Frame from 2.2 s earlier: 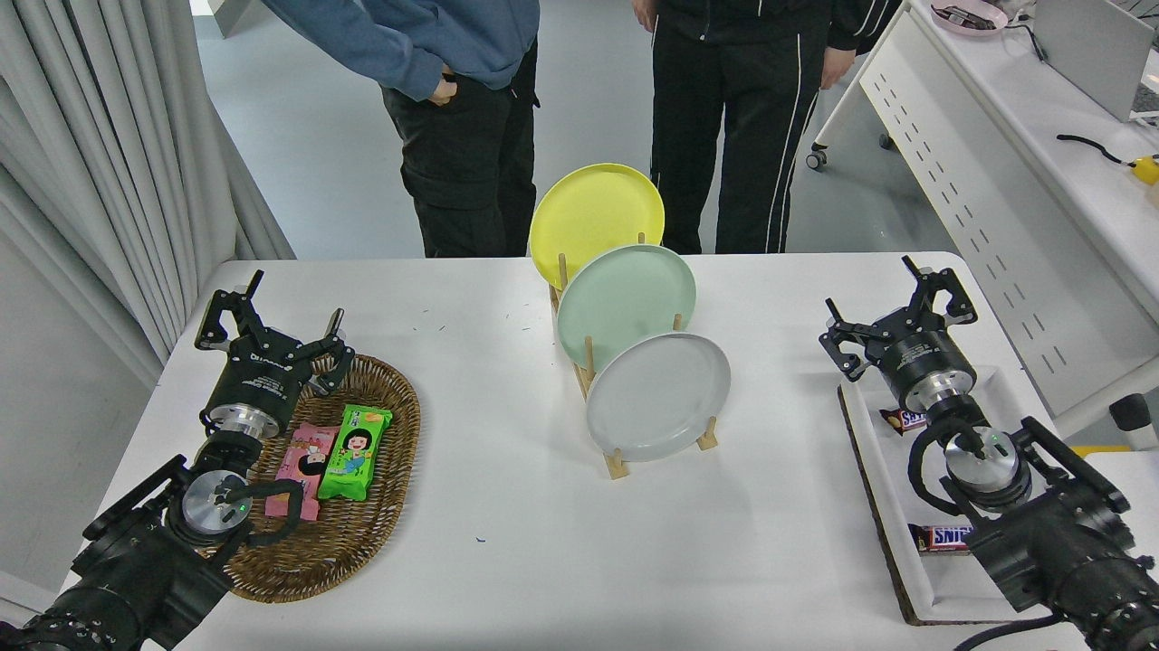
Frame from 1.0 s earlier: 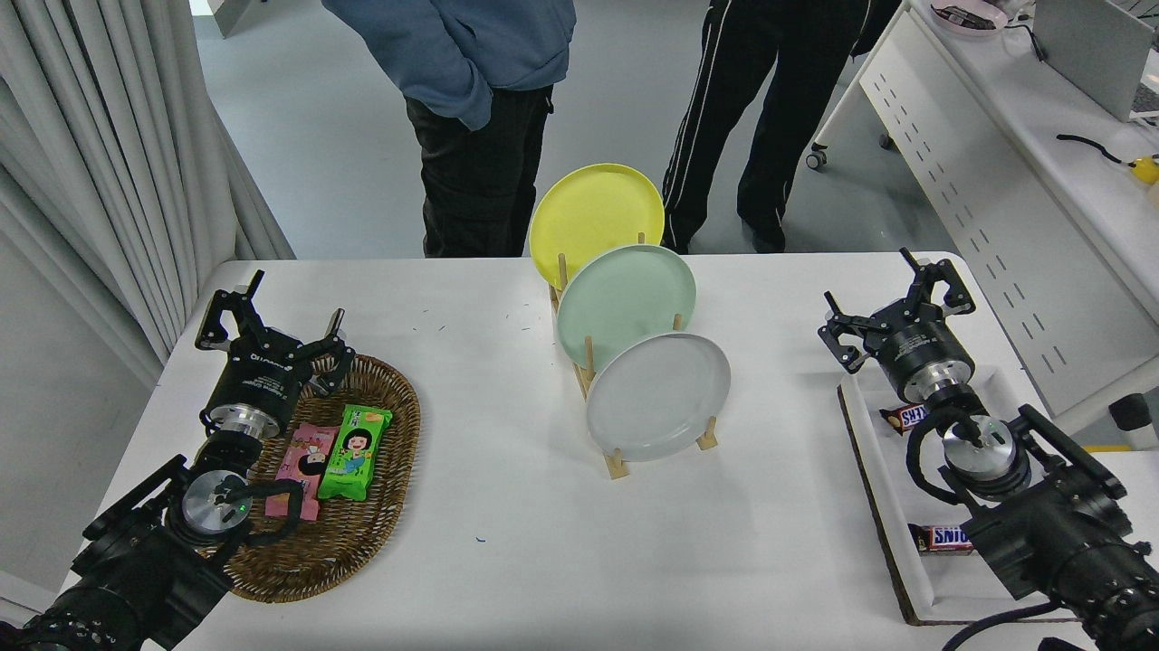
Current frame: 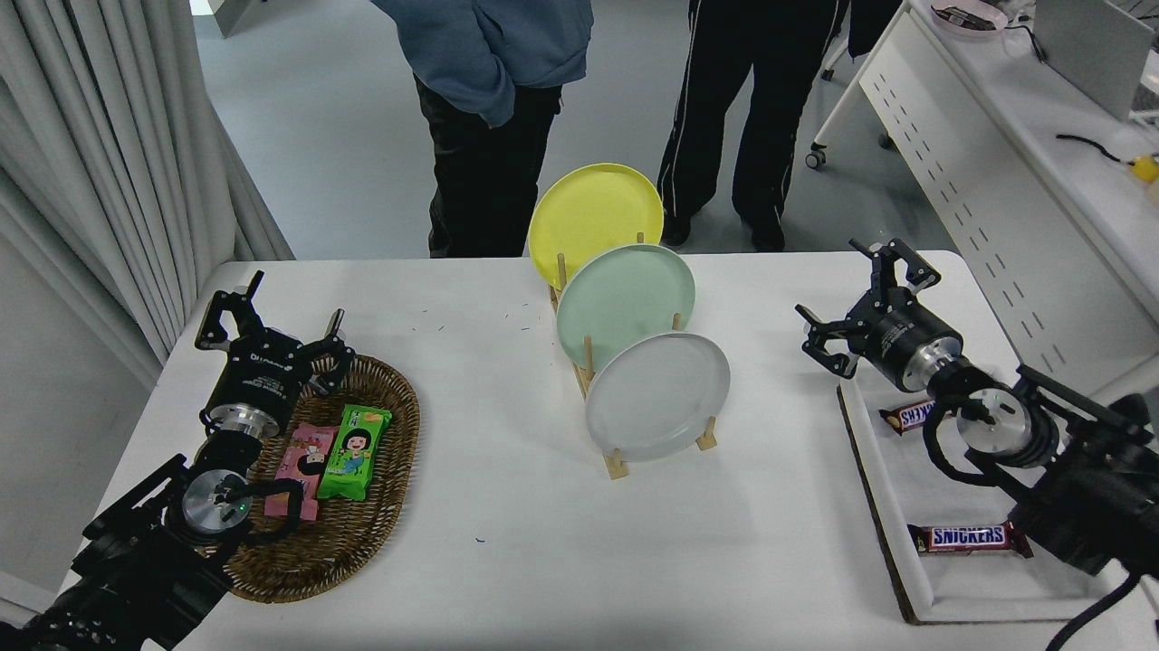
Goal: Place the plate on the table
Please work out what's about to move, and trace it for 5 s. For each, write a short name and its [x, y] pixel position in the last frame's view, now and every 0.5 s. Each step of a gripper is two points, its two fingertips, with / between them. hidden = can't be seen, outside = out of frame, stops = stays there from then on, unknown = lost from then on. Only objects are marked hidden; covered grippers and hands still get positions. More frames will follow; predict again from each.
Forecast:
robot's right gripper: [860, 244]/[809, 302] [827, 248]/[791, 318] [759, 246]/[736, 321] [703, 268]/[694, 346] [685, 272]/[679, 347] [671, 280]/[666, 340] [667, 291]/[663, 338] [664, 302]/[662, 338] [661, 313]/[659, 339] [665, 316]/[664, 328] [669, 317]/[669, 317]

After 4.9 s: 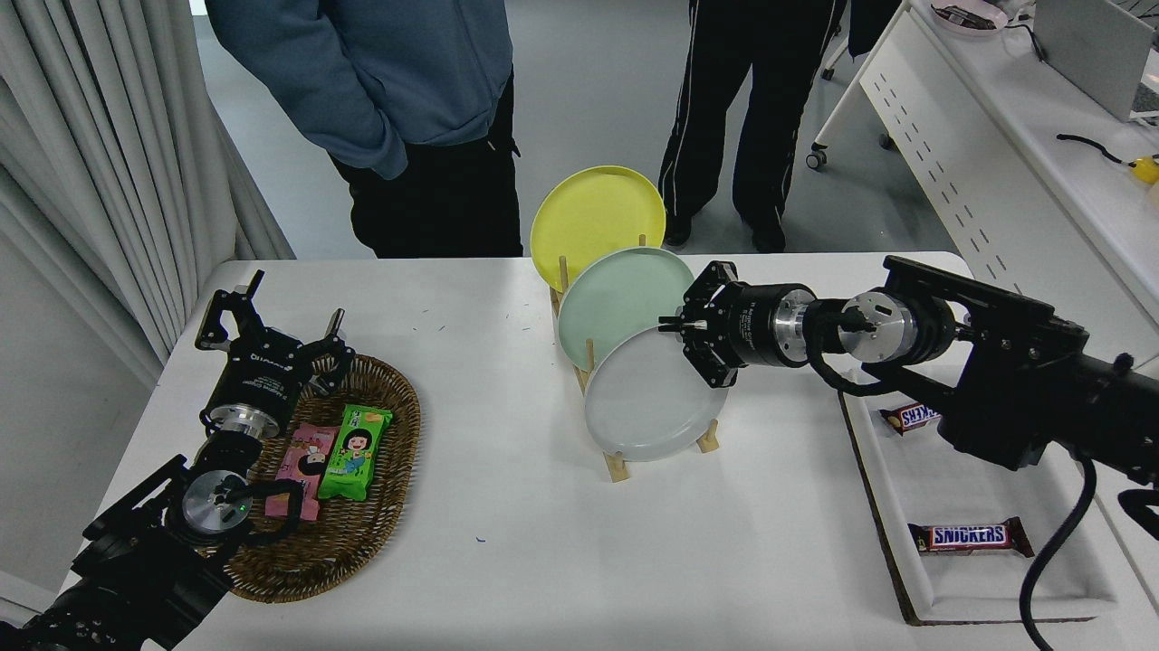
grey plate: [656, 392] [661, 367] [657, 309] [676, 379] [683, 473] [663, 514] [641, 525] [634, 536] [630, 546] [630, 550] [630, 562]
robot's right gripper: [669, 317]/[669, 317] [677, 286]/[677, 286] [693, 227]/[693, 227] [718, 283]/[718, 283] [745, 411]/[745, 411] [698, 471]/[698, 471] [693, 480]/[693, 480] [692, 493]/[692, 493] [688, 503]/[688, 503] [702, 494]/[675, 515] [698, 476]/[655, 513]

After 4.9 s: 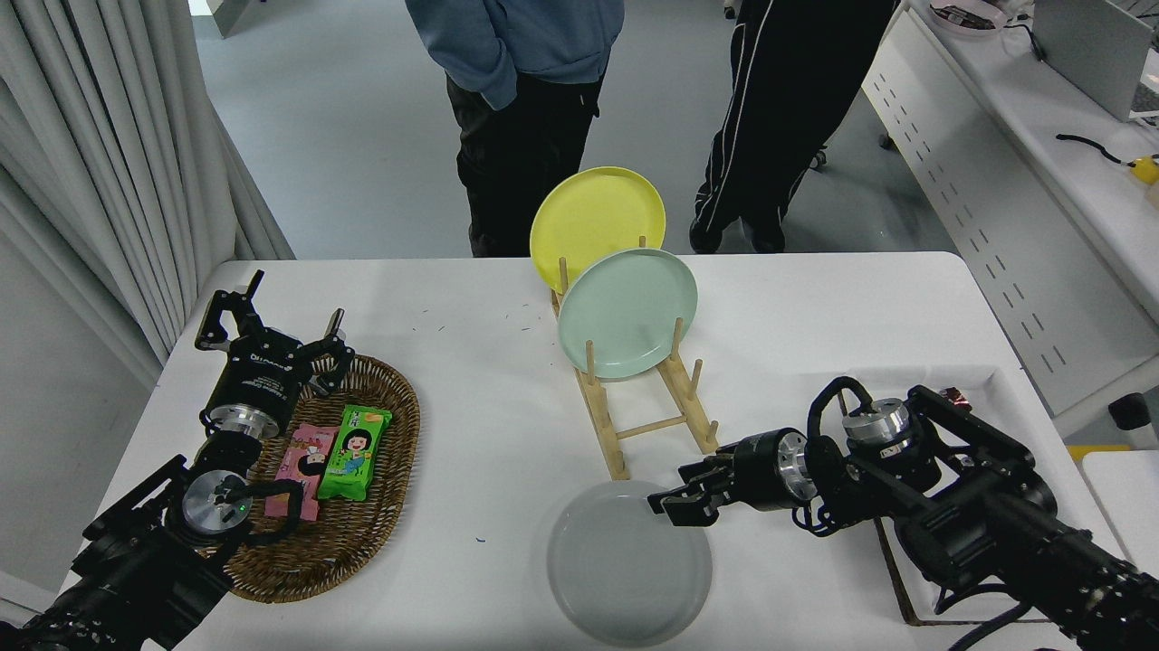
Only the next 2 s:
robot's right gripper: [706, 480]/[663, 515] [632, 457]/[600, 512] [641, 239]/[603, 317] [849, 176]/[780, 233] [987, 215]/[902, 254]

